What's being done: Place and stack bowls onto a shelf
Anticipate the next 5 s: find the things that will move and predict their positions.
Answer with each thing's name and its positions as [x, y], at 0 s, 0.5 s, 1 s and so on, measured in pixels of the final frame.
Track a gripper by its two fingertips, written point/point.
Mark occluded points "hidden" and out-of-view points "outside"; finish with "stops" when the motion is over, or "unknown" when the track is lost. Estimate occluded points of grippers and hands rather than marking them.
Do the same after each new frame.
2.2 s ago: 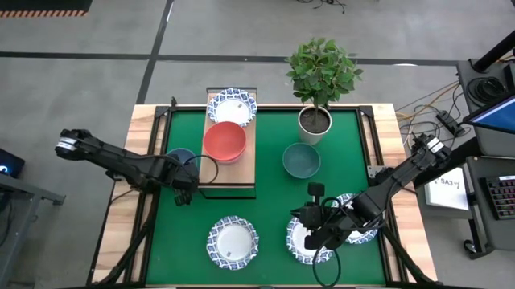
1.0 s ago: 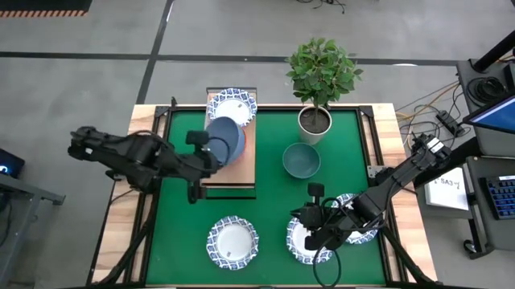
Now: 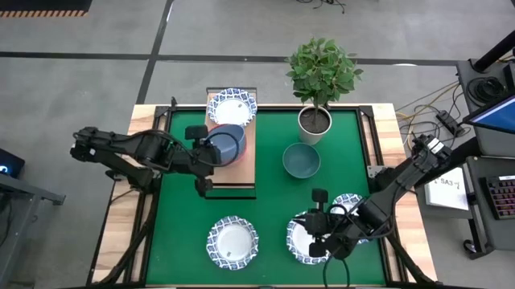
robot's left gripper: [221, 151]/[222, 160] [217, 142]/[219, 152] [228, 150]/[230, 156] [232, 150]/[232, 154] [234, 143]/[235, 146] [235, 151]/[236, 153] [221, 166]/[221, 168] [218, 193]/[218, 196] stops
robot's right gripper: [293, 220]/[293, 220] [289, 216]/[289, 216] [287, 218]/[287, 218] [287, 218]/[287, 218] [287, 218]/[287, 218] [286, 219]/[286, 219] [280, 206]/[280, 206] [282, 213]/[282, 213] [303, 214]/[304, 211] [308, 214]/[310, 206] [307, 217]/[308, 211]

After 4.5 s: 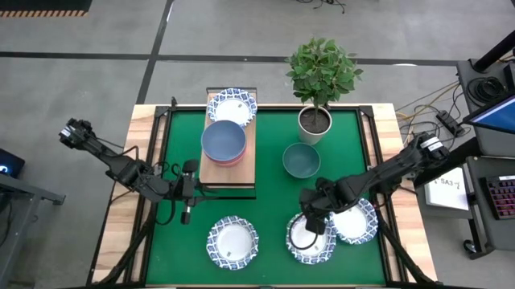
blue-rimmed white plate: [311, 238] [306, 235] [302, 232] [294, 221] [279, 199] [273, 203] [271, 206] [270, 205] [267, 198] [264, 192] [247, 152]
robot's left gripper: [218, 194]/[218, 197] [219, 194]/[219, 197] [220, 194]/[219, 197] [221, 192]/[220, 198] [233, 185]/[233, 195] [254, 193]/[255, 203] [261, 199]/[261, 209] [263, 200]/[264, 205] [262, 200]/[262, 200] [256, 181]/[256, 182] [228, 122]/[228, 122]
robot's right gripper: [308, 214]/[310, 206] [307, 217]/[308, 211] [303, 216]/[303, 215] [296, 205]/[296, 205] [290, 184]/[290, 184] [281, 193]/[281, 193] [281, 194]/[281, 194] [279, 195]/[279, 195] [280, 195]/[283, 185] [293, 179]/[298, 167] [302, 182]/[307, 169]

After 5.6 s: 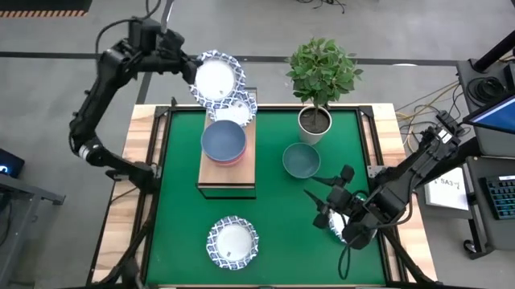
blue-rimmed white plate: [216, 79] [218, 86] [219, 92] [221, 99] [223, 102] [226, 105] stops
robot's left gripper: [203, 62]/[203, 62] [211, 75]/[211, 75] [213, 79]/[213, 79] [212, 80]/[215, 82] [208, 77]/[211, 81] [202, 86]/[202, 86] [206, 98]/[206, 98] [204, 101]/[204, 101] [200, 145]/[200, 145] [205, 181]/[205, 181] [208, 187]/[208, 187]
robot's right gripper: [304, 189]/[310, 178] [303, 189]/[310, 179] [303, 189]/[309, 179] [303, 189]/[309, 179] [303, 189]/[309, 179] [303, 189]/[309, 179] [303, 189]/[309, 179] [302, 190]/[308, 181] [290, 181]/[296, 172] [289, 174]/[292, 165] [291, 177]/[293, 173]

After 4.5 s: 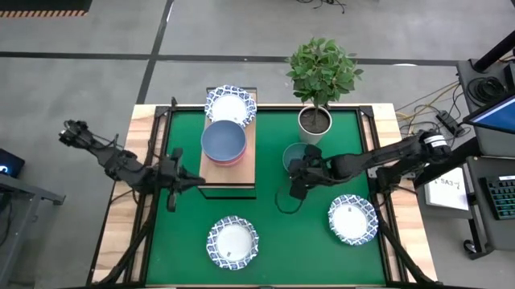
teal bowl: [302, 161] [302, 161] [286, 157] [270, 154] [257, 148] [243, 141] [230, 135] [226, 137] stops
robot's right gripper: [289, 174]/[292, 165] [291, 177]/[293, 173] [284, 185]/[284, 184] [263, 178]/[263, 178] [246, 179]/[246, 179] [230, 176]/[230, 176] [225, 157]/[225, 157] [221, 151]/[221, 149] [219, 159]/[220, 152] [235, 191]/[235, 188] [249, 206]/[249, 204]

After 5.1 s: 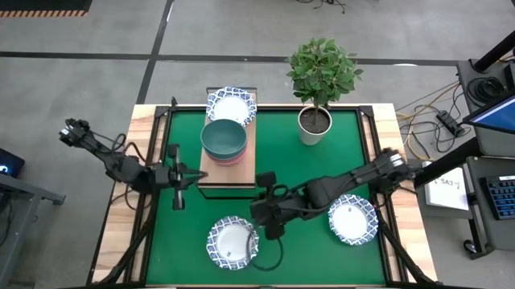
blue-rimmed white plate: [233, 242] [233, 242] [233, 242] [233, 242] [233, 242] [233, 242] [233, 242] [232, 245] [229, 253] [227, 203] [220, 123]
robot's left gripper: [207, 175]/[207, 175] [214, 138]/[214, 138] [228, 145]/[228, 145] [227, 140]/[227, 140] [217, 196]/[217, 196] [206, 235]/[206, 235] [209, 232]/[214, 237] [211, 232]/[216, 237] [210, 242]/[210, 242] [215, 195]/[215, 195] [192, 108]/[192, 108]
robot's right gripper: [251, 204]/[251, 203] [262, 203]/[262, 202] [269, 202]/[269, 200] [269, 202]/[269, 201] [277, 212]/[277, 210] [285, 208]/[284, 207] [289, 210]/[289, 208] [290, 212]/[290, 211] [290, 212]/[290, 211] [289, 212]/[289, 211] [292, 209]/[292, 207]

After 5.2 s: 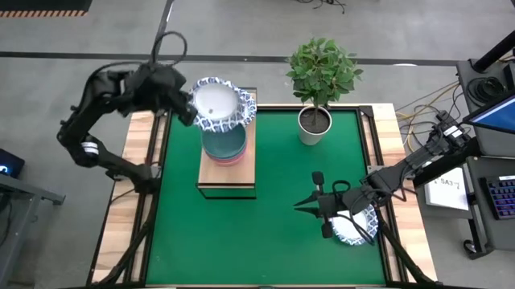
blue-rimmed white plate: [217, 104] [226, 86] [227, 93] [228, 98] [229, 100] [230, 101] [230, 104] stops
robot's left gripper: [192, 97]/[192, 97] [206, 78]/[206, 78] [213, 83]/[214, 83] [211, 81]/[215, 85] [212, 75]/[215, 79] [221, 74]/[222, 75] [223, 84]/[224, 85] [218, 86]/[219, 87] [222, 165]/[222, 167] [210, 206]/[209, 209] [211, 207]/[210, 210]
robot's right gripper: [294, 208]/[293, 207] [294, 208]/[294, 207] [294, 208]/[294, 207] [295, 208]/[294, 206] [295, 208]/[294, 206] [295, 208]/[294, 206] [295, 204]/[295, 203] [295, 203]/[295, 201] [295, 208]/[295, 207] [308, 212]/[309, 211] [308, 222]/[309, 221]

